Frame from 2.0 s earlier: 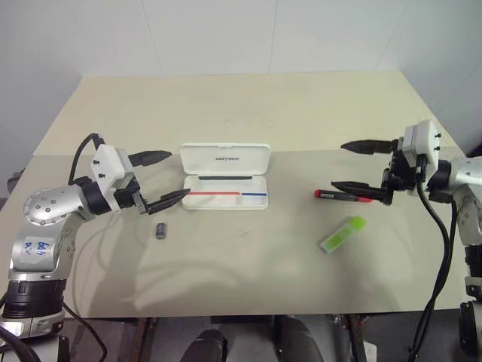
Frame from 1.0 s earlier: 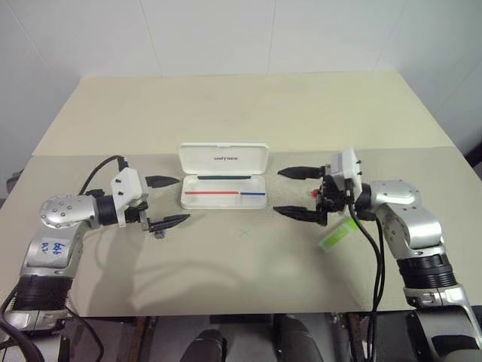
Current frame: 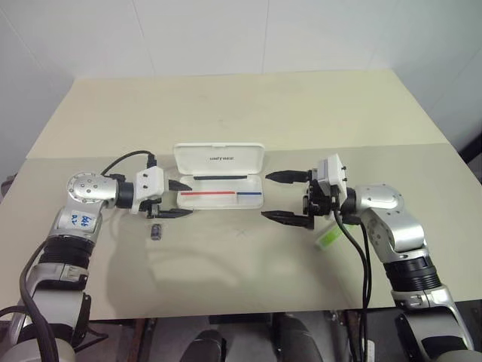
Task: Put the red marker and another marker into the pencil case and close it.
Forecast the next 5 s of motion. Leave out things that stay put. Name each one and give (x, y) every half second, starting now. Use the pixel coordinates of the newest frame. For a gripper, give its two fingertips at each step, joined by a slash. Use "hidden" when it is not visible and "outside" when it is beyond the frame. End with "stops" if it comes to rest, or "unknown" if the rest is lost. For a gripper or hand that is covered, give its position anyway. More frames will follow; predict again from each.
white pencil case: (221, 176) (221, 176) (221, 176) (222, 177) (225, 178) (227, 179) (240, 196) (236, 212) stops
left gripper: (192, 189)/(194, 211) (191, 195)/(191, 218) (194, 195)/(195, 217) (196, 200)/(197, 218) (200, 205)/(201, 218) (203, 210)/(205, 218) (215, 231)/(217, 238) (208, 244)/(209, 250) (215, 240)/(212, 259) (221, 228)/(215, 265) (212, 217)/(207, 257)
right gripper: (265, 176)/(261, 213) (267, 175)/(261, 211) (268, 173)/(262, 208) (270, 171)/(263, 206) (273, 170)/(267, 205) (277, 168)/(270, 204) (322, 184)/(316, 221) (320, 181)/(313, 217) (314, 177)/(307, 214) (304, 176)/(297, 212) (301, 175)/(295, 212)

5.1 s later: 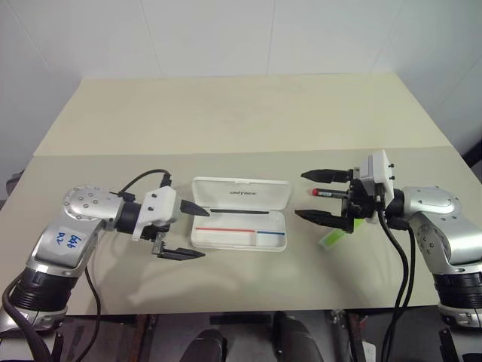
red and black marker: (339, 194) (339, 194) (339, 194) (339, 194) (336, 190) (331, 183) (326, 176) (309, 190) (285, 206) (261, 221) (243, 223)
left gripper: (210, 215)/(206, 255) (206, 203)/(208, 244) (209, 190)/(216, 232) (217, 181)/(227, 221) (218, 179)/(229, 219) (215, 179)/(226, 219) (212, 179)/(223, 219) (201, 186)/(211, 226) (192, 192)/(201, 233) (182, 199)/(190, 239) (184, 198)/(193, 238)
right gripper: (300, 175)/(294, 212) (312, 164)/(306, 198) (320, 164)/(316, 195) (319, 182)/(319, 210) (317, 182)/(318, 205) (317, 176)/(316, 193) (316, 169)/(314, 181) (300, 183)/(298, 194) (277, 198)/(275, 210) (253, 213)/(251, 225) (234, 216)/(233, 229)

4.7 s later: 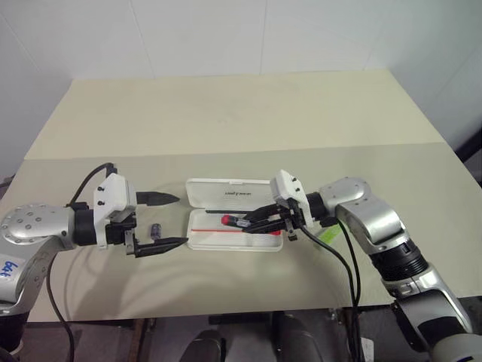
white pencil case: (237, 215) (237, 215) (237, 215) (245, 210) (248, 210) stops
red and black marker: (252, 225) (236, 222) (236, 216) (247, 219) (252, 222) stops
left gripper: (180, 199)/(189, 239) (187, 197)/(195, 237) (187, 195)/(196, 236) (188, 195)/(197, 235) (191, 195)/(199, 235) (196, 195)/(204, 235) (203, 197)/(211, 236) (211, 198)/(219, 237) (219, 199)/(226, 238) (211, 200)/(219, 239) (209, 197)/(218, 237)
right gripper: (243, 219)/(242, 231) (228, 215)/(227, 228) (226, 203)/(230, 237) (236, 201)/(240, 229) (243, 204)/(249, 229) (285, 199)/(290, 224) (317, 198)/(322, 222) (327, 203)/(333, 227) (337, 208)/(345, 232) (332, 211)/(342, 234) (334, 217)/(340, 230)

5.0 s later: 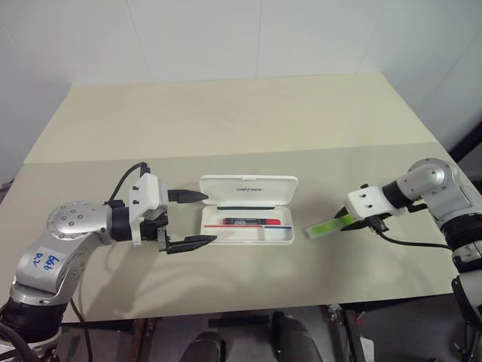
green translucent marker: (331, 226) (328, 215) (291, 218) (259, 222) (237, 222) (235, 227) (234, 230) (231, 232) stops
left gripper: (209, 197)/(218, 237) (206, 196)/(215, 235) (199, 204)/(206, 243) (190, 208)/(197, 248) (185, 205)/(191, 245) (182, 206)/(189, 245) (182, 204)/(189, 243) (182, 202)/(190, 241) stops
right gripper: (334, 217)/(340, 230) (333, 207)/(337, 222) (298, 212)/(300, 227) (267, 217)/(268, 232) (244, 218)/(245, 233) (243, 221)/(243, 237) (245, 218)/(245, 238) (246, 214)/(248, 239) (245, 212)/(247, 238) (239, 227)/(240, 230) (233, 226)/(235, 229)

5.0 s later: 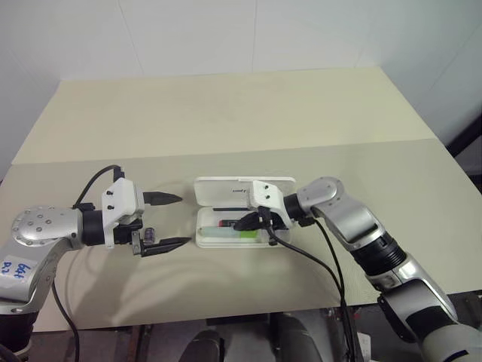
left gripper: (183, 199)/(191, 238) (183, 198)/(192, 237) (183, 196)/(193, 235) (184, 196)/(193, 235) (184, 197)/(193, 236) (181, 197)/(191, 236) (162, 204)/(179, 239) (138, 224)/(168, 245) (130, 233)/(167, 244) (133, 230)/(169, 237) (136, 226)/(171, 231)
right gripper: (233, 226)/(235, 229) (233, 225)/(234, 228) (236, 238)/(239, 241) (245, 236)/(247, 239) (270, 217)/(273, 230) (283, 181)/(288, 214) (283, 172)/(288, 214) (278, 178)/(284, 219) (274, 178)/(280, 218) (272, 176)/(277, 217) (271, 175)/(275, 215)

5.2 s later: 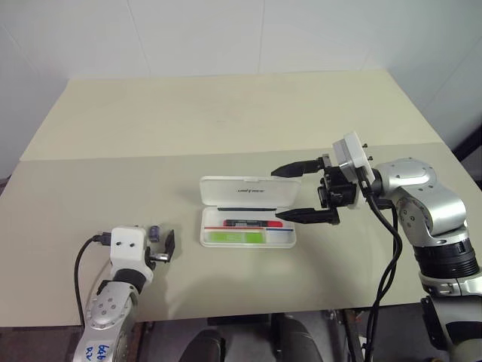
small dark eraser: (154, 233) (154, 233) (156, 231) (166, 226) (184, 222) (214, 212) (237, 220) (250, 222) (262, 223) (272, 226) (277, 226)
left gripper: (137, 225)/(173, 229) (149, 235)/(159, 236) (150, 233)/(160, 235) (161, 228)/(170, 232) (178, 222)/(185, 229) (209, 210)/(215, 219) (233, 217)/(238, 226) (246, 218)/(250, 227) (259, 219)/(262, 228) (270, 222)/(273, 231) (274, 222)/(276, 231)
right gripper: (270, 174)/(275, 215) (270, 172)/(274, 214) (268, 172)/(271, 213) (269, 174)/(273, 215) (289, 178)/(293, 218) (312, 185)/(312, 224) (313, 187)/(312, 227) (312, 189)/(310, 228) (311, 191)/(308, 230) stops

